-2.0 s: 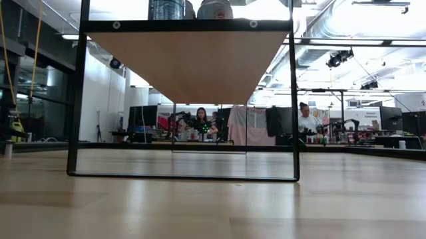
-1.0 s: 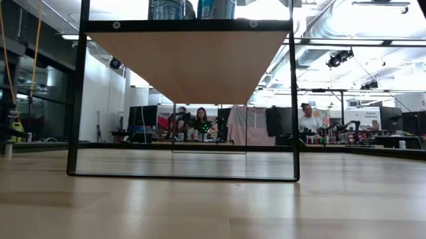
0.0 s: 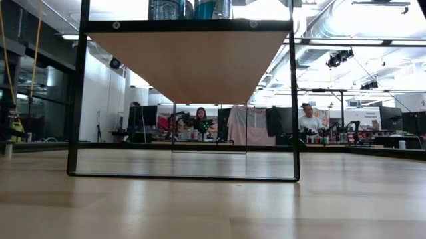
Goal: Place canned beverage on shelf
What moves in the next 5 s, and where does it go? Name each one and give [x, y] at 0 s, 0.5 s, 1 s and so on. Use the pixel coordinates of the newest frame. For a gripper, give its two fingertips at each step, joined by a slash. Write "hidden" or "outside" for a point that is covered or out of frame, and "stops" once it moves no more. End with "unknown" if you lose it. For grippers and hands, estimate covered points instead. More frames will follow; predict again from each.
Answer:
silver can with teal label: [213, 8] [212, 8] [208, 8] [203, 8] stops

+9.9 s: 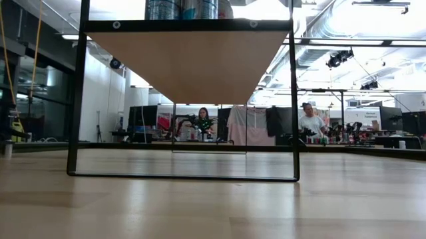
right gripper: outside outside outside outside outside outside [228, 2]/[220, 13] [234, 2]/[220, 13] [244, 1]/[220, 13] [254, 1]/[220, 13] [257, 2]/[214, 13]

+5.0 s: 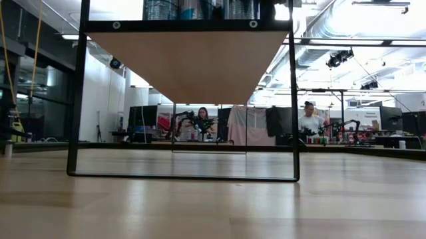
right gripper: [257, 2]/[214, 13] outside outside outside outside outside [256, 0]/[256, 2] outside [260, 12]/[262, 17] [253, 5]/[256, 10] outside

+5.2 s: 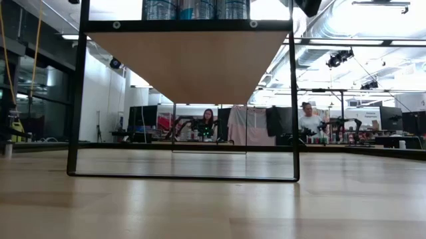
left gripper: outside outside [108, 15]/[106, 5] [107, 27]/[106, 17] [107, 39]/[105, 29] [106, 41]/[105, 32] [106, 41]/[105, 32] [107, 44]/[106, 35] [109, 54]/[108, 46] stops
right gripper: outside outside outside outside [315, 31]/[315, 36] [329, 43]/[330, 48] [327, 76]/[328, 80] [329, 60]/[330, 65] [331, 56]/[331, 60] [330, 60]/[331, 64] [330, 60]/[331, 64]

